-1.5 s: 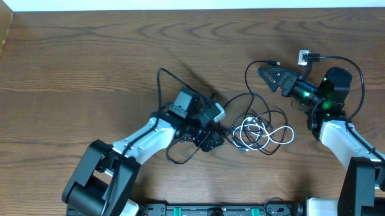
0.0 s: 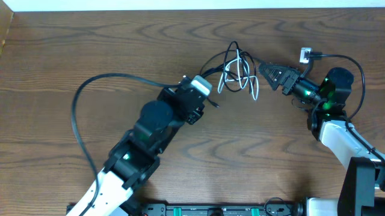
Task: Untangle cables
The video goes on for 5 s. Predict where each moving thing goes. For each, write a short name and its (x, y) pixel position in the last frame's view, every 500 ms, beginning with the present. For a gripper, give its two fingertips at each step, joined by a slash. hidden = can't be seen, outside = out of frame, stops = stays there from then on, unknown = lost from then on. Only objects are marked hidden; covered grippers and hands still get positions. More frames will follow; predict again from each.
black cable: (232, 69) (213, 64) (194, 59) (189, 55) (194, 53) (203, 53) (210, 58) (223, 70) (237, 81) stops
white cable: (239, 75) (222, 66) (204, 57) (198, 56) (201, 58) (209, 58) (216, 65) (230, 79) (246, 93) (244, 91) (241, 95)
robot's left gripper: (202, 76)/(203, 77) (199, 73)/(200, 74) (171, 62)/(173, 63) (158, 60)/(159, 60) (177, 59)/(179, 59) (185, 59)/(186, 59) (185, 59)/(187, 59) (216, 77)/(217, 78) (223, 82)/(224, 84) (224, 80)/(225, 81) (224, 79)/(225, 80)
robot's right gripper: (261, 66)/(270, 68) (253, 65)/(260, 62) (250, 67)/(257, 62) (250, 67)/(257, 63) (250, 67)/(257, 63) (250, 67)/(257, 62) (250, 67)/(257, 62) (250, 68)/(257, 62) (248, 71)/(255, 64) (245, 82)/(251, 69) (242, 80)/(243, 78)

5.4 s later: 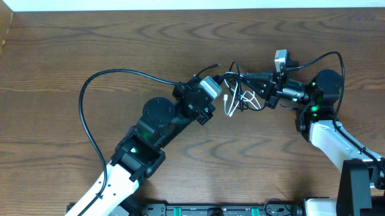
black cable: (235, 84) (231, 83) (223, 84) (207, 88) (197, 89) (212, 86) (218, 89) (220, 96) (217, 106) (220, 102) (222, 97)
white cable: (238, 96) (240, 85) (232, 85) (225, 88) (221, 89) (238, 92) (242, 92) (239, 93) (237, 98) (232, 99) (226, 98)
robot's left gripper: (222, 77)/(223, 78) (202, 84)/(204, 85) (166, 93)/(167, 94) (129, 90)/(130, 90) (107, 94)/(109, 93) (111, 94)/(143, 91) (145, 83)/(174, 95) (181, 78)/(204, 99) (208, 85)/(223, 105) (218, 94)/(219, 95) (218, 85)/(219, 86)
robot's right gripper: (242, 79)/(242, 79) (249, 70)/(249, 70) (257, 69)/(257, 69) (263, 72)/(263, 72) (264, 73)/(264, 73) (265, 73)/(265, 73) (264, 73)/(264, 73) (252, 80)/(252, 80) (249, 82)/(249, 82) (249, 83)/(249, 82) (256, 79)/(258, 70)

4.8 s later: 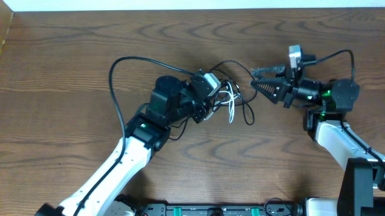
black cable: (224, 98) (220, 95) (216, 92) (215, 91) (215, 90) (216, 91) (212, 90) (207, 91) (205, 91) (203, 90) (208, 88)
white cable: (226, 100) (225, 94) (225, 88) (225, 86) (226, 86) (225, 87) (223, 88) (216, 84) (206, 82) (195, 81) (203, 83)
robot's left gripper: (219, 89)/(220, 90) (217, 80)/(218, 81) (215, 70)/(216, 71) (215, 67)/(216, 68) (217, 66)/(218, 67) (221, 69)/(222, 70) (213, 64)/(214, 65) (181, 63)/(182, 64) (169, 65)/(171, 66) (178, 62)/(179, 62) (195, 63)/(196, 63)
robot's right gripper: (252, 83)/(253, 74) (255, 78)/(258, 69) (237, 94)/(239, 77) (234, 91)/(235, 85) (233, 98)/(235, 78) (233, 90)/(234, 87) (234, 88)/(234, 88) (245, 80)/(245, 80) (269, 72)/(269, 72) (272, 73)/(272, 73) (242, 106)/(241, 85)

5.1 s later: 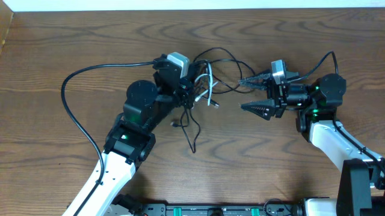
black cable: (209, 88) (214, 86) (216, 87) (216, 86) (214, 84) (215, 84) stops
white cable: (206, 84) (218, 94) (219, 99) (216, 99) (207, 92) (211, 91) stops
robot's left gripper: (200, 64)/(201, 65) (219, 74)/(220, 75) (221, 73)/(222, 74) (212, 65)/(213, 65) (203, 59)/(204, 60) (211, 62)/(212, 63) (218, 70)/(219, 71) (217, 65)/(218, 66) (211, 59)/(212, 60) (217, 67)/(218, 68) (217, 67)/(218, 68)
robot's right gripper: (242, 105)/(241, 84) (236, 103)/(239, 80) (230, 104)/(232, 87) (231, 96)/(231, 96) (230, 109)/(231, 89) (228, 114)/(228, 88) (222, 110)/(223, 88) (218, 113)/(219, 92) (219, 115)/(218, 97) (218, 113)/(219, 92) (219, 111)/(221, 88)

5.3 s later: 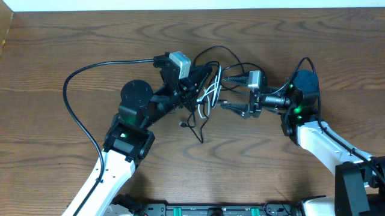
black cable: (215, 85) (215, 85) (217, 87) (217, 86) (219, 87) (219, 87) (219, 88) (218, 88) (221, 87) (224, 87) (224, 89)
white cable: (211, 94) (211, 94) (213, 97) (212, 95) (216, 96) (217, 99) (219, 101) (226, 100) (234, 97) stops
robot's left gripper: (211, 66)/(212, 67) (214, 67)/(215, 68) (217, 71)/(218, 72) (214, 63)/(215, 64) (220, 71)/(220, 72) (221, 71)/(222, 73) (218, 66)/(219, 67) (195, 65)/(196, 66) (190, 73)/(191, 73) (204, 77)/(205, 78) (201, 76)/(202, 76)
robot's right gripper: (222, 104)/(225, 81) (222, 108)/(224, 86) (222, 113)/(223, 89) (222, 115)/(223, 90) (221, 116)/(221, 91) (221, 110)/(221, 97) (221, 105)/(221, 105) (229, 91)/(229, 91) (252, 77)/(252, 77) (249, 76)/(249, 76) (244, 77)/(244, 77)

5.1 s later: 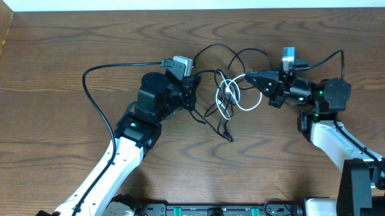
black cable: (224, 89) (225, 89) (228, 93) (230, 97) (233, 98) (237, 99) (238, 100) (239, 104) (236, 104) (223, 95) (211, 86)
white cable: (235, 95) (238, 94) (239, 93) (240, 92) (243, 93) (246, 95) (250, 95) (250, 100) (244, 102) (233, 95) (222, 88)
robot's left gripper: (198, 77)/(199, 77) (193, 78)/(194, 79) (217, 90)/(218, 91) (214, 98)/(214, 99) (207, 105)/(208, 106) (215, 111)/(215, 112) (226, 111)/(226, 113) (237, 120)/(237, 121) (233, 113)/(234, 114) (203, 90)/(204, 90) (190, 62)/(191, 63)
robot's right gripper: (247, 76)/(247, 76) (256, 73)/(256, 73) (258, 67)/(258, 67) (253, 66)/(253, 66) (260, 68)/(260, 68) (268, 76)/(268, 76) (271, 74)/(271, 74) (258, 67)/(258, 67) (255, 67)/(255, 67) (269, 67)/(269, 67) (270, 72)/(270, 72)

